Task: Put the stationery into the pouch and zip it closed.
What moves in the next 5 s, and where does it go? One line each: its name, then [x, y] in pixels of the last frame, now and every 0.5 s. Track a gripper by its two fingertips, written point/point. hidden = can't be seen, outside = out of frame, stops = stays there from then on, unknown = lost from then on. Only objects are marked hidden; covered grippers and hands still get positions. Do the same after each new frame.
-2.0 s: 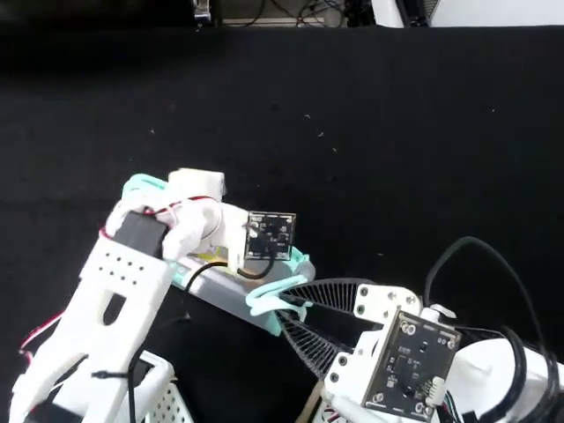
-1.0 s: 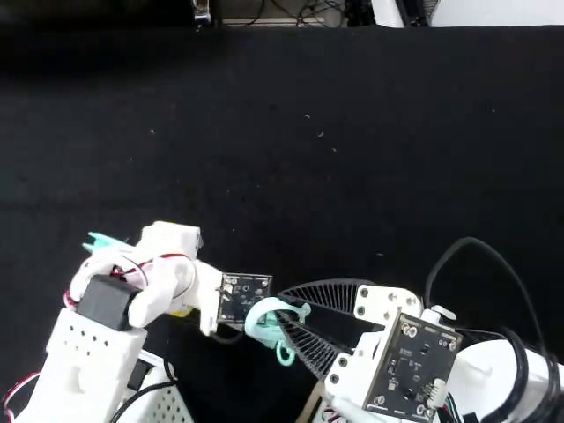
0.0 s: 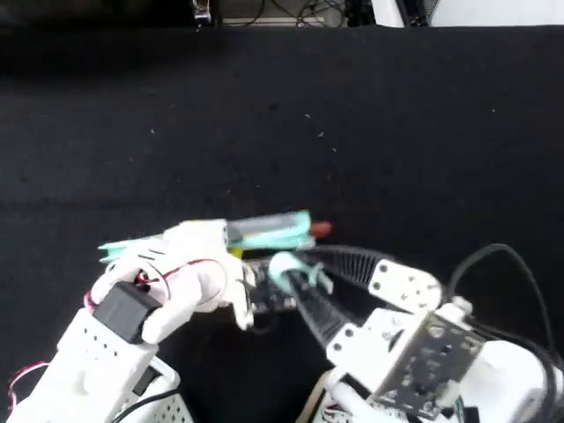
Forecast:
translucent teal zip pouch: [210, 242] [213, 163] [163, 194] [171, 200] [175, 208] [225, 216] [234, 216] [244, 234] [240, 236] [239, 239] [237, 253]
yellow pen: hidden [220, 164] [175, 197] [185, 190] [189, 192] [238, 211] [244, 216] hidden hidden hidden hidden
pen with red cap: [271, 234] [240, 120] hidden hidden hidden hidden hidden hidden hidden hidden hidden
left gripper: [236, 241]/[241, 250] [203, 144]/[215, 152] [155, 164]/[165, 167] [159, 177]/[168, 181] [162, 186]/[170, 191] [209, 203]/[218, 209] [218, 207]/[227, 214] [231, 230]/[240, 239] [234, 240]/[243, 248] [232, 245]/[241, 253] [223, 259]/[232, 269]
right gripper: [286, 271]/[293, 254] [294, 154]/[304, 136] [212, 196]/[219, 175] [217, 212]/[241, 162] [276, 194]/[325, 133] [344, 163]/[379, 154] [331, 162]/[345, 159] [324, 162]/[335, 157] [311, 166]/[319, 161] [334, 154]/[340, 150] [333, 148]/[341, 145]

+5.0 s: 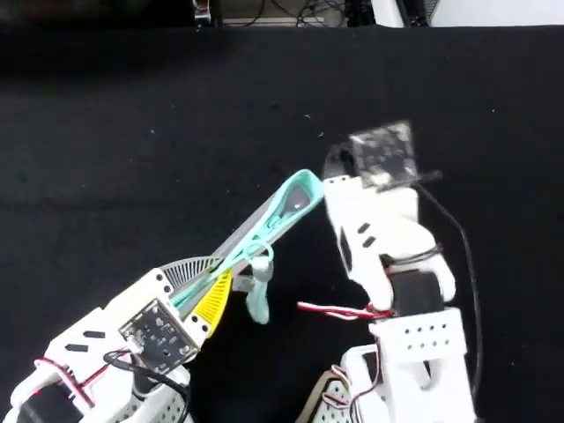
translucent teal zip pouch: [237, 253] [231, 251] [213, 240] [218, 240] [214, 234] [214, 233] [214, 234] [214, 233] [219, 233] [220, 231] [224, 229]
yellow pen: hidden hidden hidden [233, 236] [227, 249] hidden hidden hidden [229, 249] [231, 240] [235, 237]
left gripper: [223, 259]/[232, 269] [219, 258]/[227, 269] [200, 237]/[209, 245] [200, 241]/[210, 250] [204, 235]/[213, 243] [203, 235]/[213, 243] [201, 235]/[212, 245] [201, 235]/[211, 245] [204, 235]/[213, 244] stops
right gripper: [333, 148]/[341, 145] [286, 174]/[293, 167] [233, 222]/[241, 212] [279, 168]/[285, 162] [226, 234]/[241, 210] [217, 236]/[234, 203] [215, 241]/[226, 218] [221, 234]/[229, 220] [247, 209]/[263, 192] [274, 169]/[285, 156] [292, 151]/[301, 141]

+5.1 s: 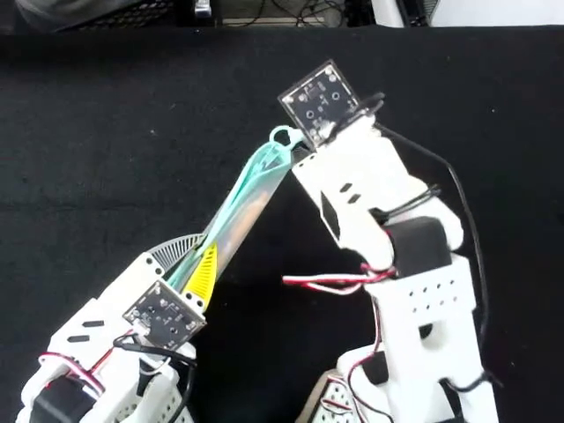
translucent teal zip pouch: [225, 228] [233, 232] [241, 235] [225, 249] [235, 252] [228, 252] [221, 253] [224, 251] [232, 247] [239, 240] [242, 236]
yellow pen: [236, 236] [247, 240] [257, 243] [248, 254] hidden hidden [240, 255] [243, 253] [247, 251] [252, 241] [254, 236]
left gripper: [206, 235]/[216, 242] [205, 238]/[213, 243] [204, 241]/[211, 243] [194, 228]/[239, 264] [200, 205]/[243, 247] [218, 206]/[236, 235] [217, 211]/[232, 228] [220, 214]/[234, 226] [222, 216]/[236, 227] [226, 219]/[239, 230] [229, 219]/[241, 231]
right gripper: [295, 148]/[305, 138] [304, 154]/[314, 144] [313, 160]/[323, 150] [281, 168]/[290, 153] [233, 205]/[245, 181] [234, 207]/[247, 183] [265, 191]/[274, 176] [291, 176]/[300, 166] [327, 160]/[336, 151] [357, 145]/[365, 137] [373, 136]/[381, 129]

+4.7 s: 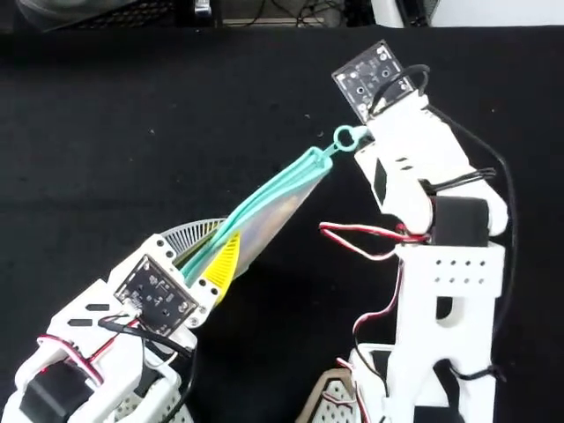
translucent teal zip pouch: [241, 236] [241, 235] [236, 232] [228, 232] hidden hidden hidden hidden [210, 236] stops
yellow pen: [254, 236] [254, 235] [254, 231] [243, 232] hidden hidden hidden hidden [189, 228] stops
left gripper: [227, 219]/[240, 231] [228, 220]/[240, 232] [218, 224]/[231, 235] [209, 220]/[222, 230] [198, 186]/[211, 195] [187, 152]/[199, 160] [197, 148]/[208, 156] [213, 154]/[252, 173] [185, 162]/[237, 187] [145, 217]/[165, 229] [142, 260]/[157, 266]
right gripper: [368, 139]/[375, 131] [380, 135]/[389, 128] [407, 137]/[420, 132] [436, 150]/[452, 144] [409, 184]/[423, 179] [382, 219]/[394, 214] [365, 242]/[376, 236] [364, 244]/[375, 239] [361, 245]/[372, 240] [356, 253]/[367, 249] [354, 266]/[366, 263]

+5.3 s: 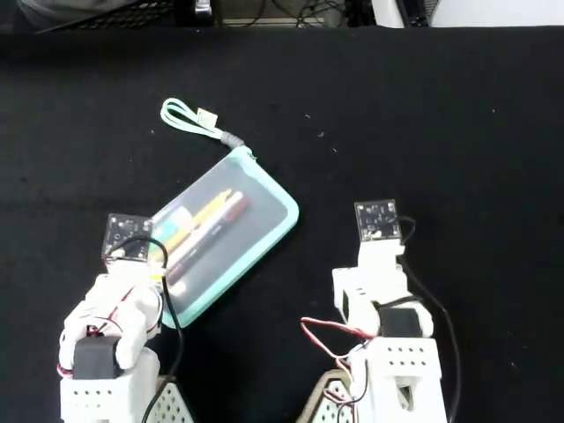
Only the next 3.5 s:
left gripper: [144, 271]/[158, 278] [141, 273]/[156, 278] [133, 273]/[148, 278] [129, 273]/[144, 278] [133, 273]/[148, 279] [137, 274]/[153, 279] stops
right gripper: [352, 271]/[364, 268] [353, 276]/[365, 272] [353, 283]/[365, 279] stops

